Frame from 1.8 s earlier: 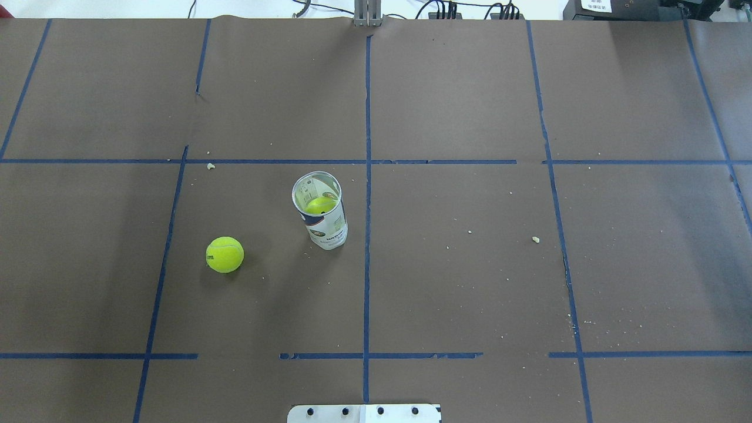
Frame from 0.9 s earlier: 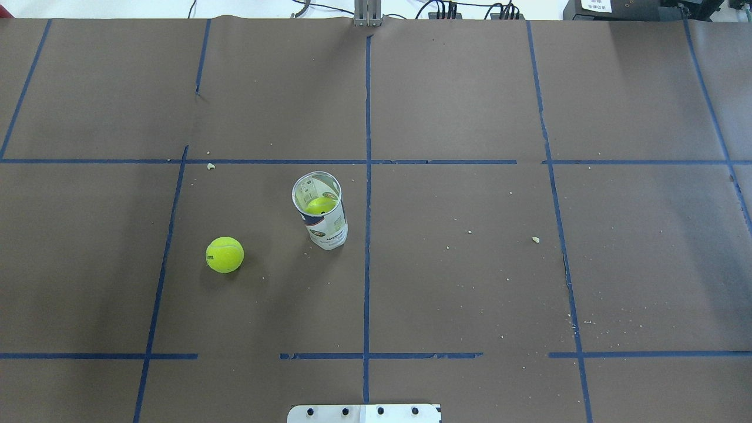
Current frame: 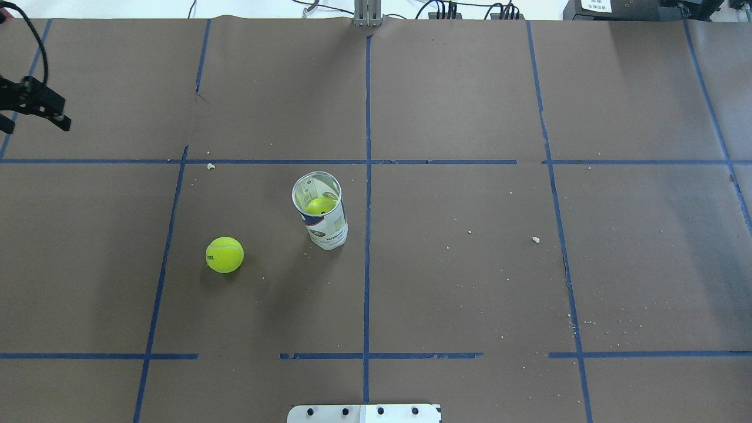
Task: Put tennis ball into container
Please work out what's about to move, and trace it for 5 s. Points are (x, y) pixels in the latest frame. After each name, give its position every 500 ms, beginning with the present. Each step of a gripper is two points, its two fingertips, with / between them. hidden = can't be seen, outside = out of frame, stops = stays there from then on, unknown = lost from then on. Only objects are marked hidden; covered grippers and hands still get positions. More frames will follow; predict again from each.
yellow tennis ball: (224, 255) (224, 255) (224, 255) (224, 255) (224, 255) (224, 255) (224, 254) (212, 242) (200, 223) (204, 181) (240, 173)
robot's left gripper: (14, 129)/(66, 127) (130, 173)/(179, 165) (187, 216)/(234, 208) (192, 222)/(238, 215) (196, 237)/(242, 231) (201, 244)/(245, 238) (201, 253)/(245, 249) (210, 253)/(241, 250) (181, 222)/(214, 218) (184, 178)/(222, 175) (239, 170)/(277, 165)

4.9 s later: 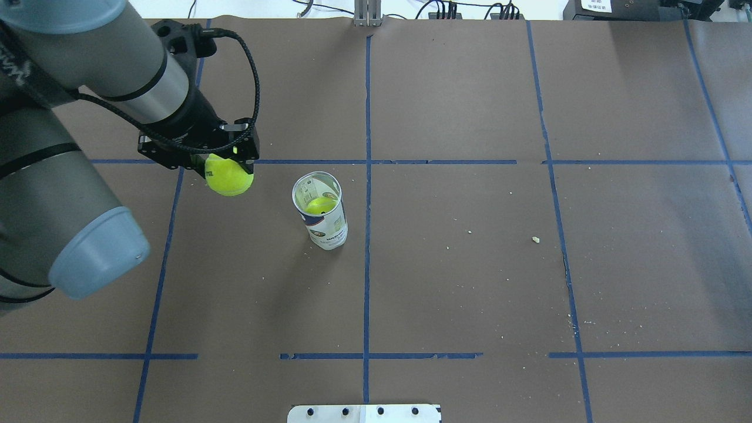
yellow tennis ball: (229, 172) (273, 178) (313, 184) (315, 193) (318, 201) stops
robot's left gripper: (225, 170)/(263, 166) (271, 169)/(308, 163) (293, 186)/(329, 181) (285, 190)/(335, 183) (280, 189)/(336, 181) (234, 163)/(289, 157) (106, 120)/(158, 126) outside outside outside outside

